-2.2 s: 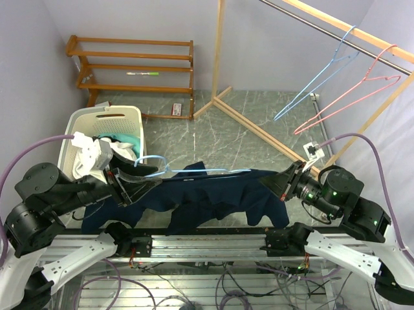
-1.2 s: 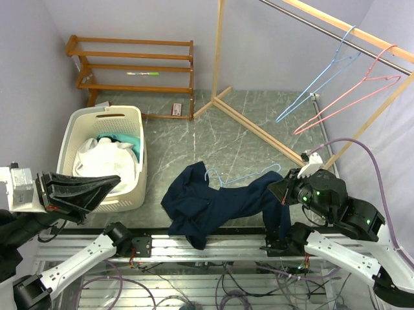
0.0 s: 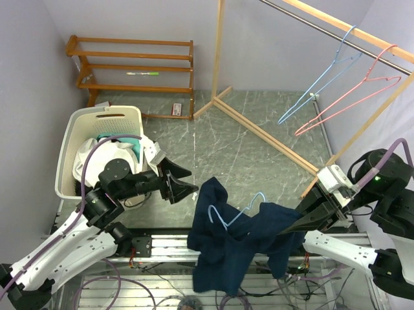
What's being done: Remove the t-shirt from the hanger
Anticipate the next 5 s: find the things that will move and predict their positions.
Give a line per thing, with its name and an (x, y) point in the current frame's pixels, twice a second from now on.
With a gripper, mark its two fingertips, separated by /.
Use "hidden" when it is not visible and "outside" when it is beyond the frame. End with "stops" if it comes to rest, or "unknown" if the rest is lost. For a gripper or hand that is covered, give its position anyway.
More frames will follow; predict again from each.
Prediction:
navy t-shirt: (239, 236) (238, 236) (237, 233) (237, 223) (239, 212) (240, 216) (240, 217) (230, 213) (214, 205) (213, 211) (212, 211)
light blue wire hanger: (237, 226) (230, 229) (231, 223) (228, 206) (226, 198) (234, 201) (233, 200) (224, 184) (210, 158) (215, 170) (220, 175)
robot's left gripper: (191, 173)/(198, 187) (204, 190)/(206, 201) (219, 195)/(217, 213) (209, 203)/(208, 217) (218, 212)/(219, 225) (227, 205)/(227, 219) (230, 212)/(230, 212) (202, 162)/(202, 162) (188, 158)/(188, 158) (199, 169)/(199, 169) (201, 170)/(201, 170)
robot's right gripper: (277, 230)/(276, 228) (273, 226)/(272, 224) (265, 218)/(264, 215) (262, 191)/(262, 189) (257, 180)/(257, 178) (258, 187)/(258, 184) (265, 188)/(265, 186) (257, 189)/(258, 187) (254, 203)/(258, 183) (232, 172)/(237, 156) (227, 175)/(232, 159)

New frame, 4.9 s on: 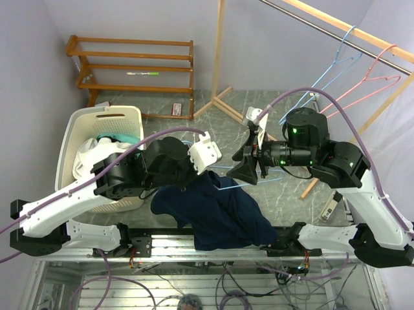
navy t-shirt: (213, 212) (210, 210) (213, 213) (213, 212) (213, 212) (213, 212) (213, 212) (213, 212) (213, 212) (210, 210) (185, 178)
light blue wire hanger: (221, 174) (219, 176) (226, 153) (245, 108) (272, 50) (269, 46) (262, 48) (259, 44) stops
robot's left gripper: (201, 170)/(201, 170) (201, 169)/(201, 169) (172, 158)/(184, 171) (161, 163)/(170, 170) (168, 166)/(176, 174) (167, 171)/(175, 179) (167, 171)/(178, 182) (187, 176)/(204, 194) (213, 197)/(228, 214) (216, 204)/(229, 218) (189, 165)/(190, 165)
robot's right gripper: (227, 174)/(232, 159) (226, 174)/(227, 173) (234, 163)/(235, 162) (249, 100)/(251, 100) (275, 46)/(277, 47) (267, 41)/(268, 41) (248, 61)/(267, 64) (232, 141)/(237, 129) (259, 192)/(262, 172) (258, 194)/(263, 176) (257, 191)/(263, 175)

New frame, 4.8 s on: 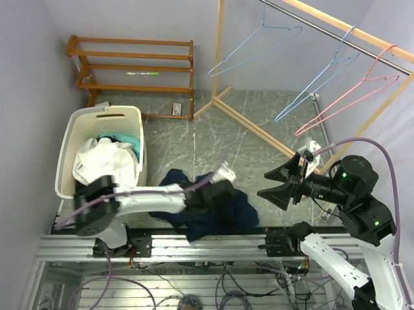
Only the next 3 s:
navy t-shirt: (202, 205) (146, 117) (127, 141) (113, 159) stops
robot's left gripper: (211, 196)/(212, 196) (129, 104)/(131, 104) (90, 130)/(118, 128) (124, 146)/(140, 148) (141, 156)/(162, 162) stops
robot's right gripper: (257, 191)/(263, 175) (252, 188)/(258, 174) (249, 186)/(255, 172) (242, 177)/(253, 168) (241, 170)/(258, 168) (242, 168)/(259, 166) (244, 174)/(258, 172)

